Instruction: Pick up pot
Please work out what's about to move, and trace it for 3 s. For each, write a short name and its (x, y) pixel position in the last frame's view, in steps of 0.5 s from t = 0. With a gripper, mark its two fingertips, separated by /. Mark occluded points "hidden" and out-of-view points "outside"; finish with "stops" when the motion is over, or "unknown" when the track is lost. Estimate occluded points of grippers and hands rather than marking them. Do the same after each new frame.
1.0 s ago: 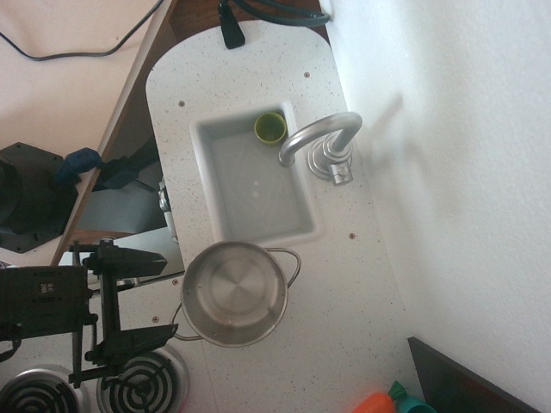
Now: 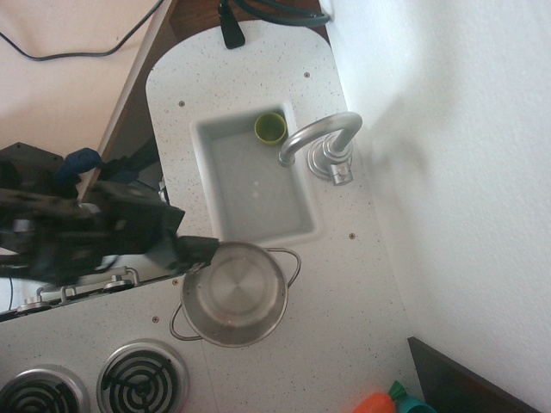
steel pot: (235, 294) (232, 291) (226, 286) (221, 287) (209, 295) (179, 319) (148, 342)
black robot gripper: (185, 213)/(220, 244) (229, 243)/(219, 263) (219, 250)/(209, 268) (211, 247)/(202, 278) (201, 250)/(192, 286) (166, 255)/(154, 283) (131, 260)/(116, 280)

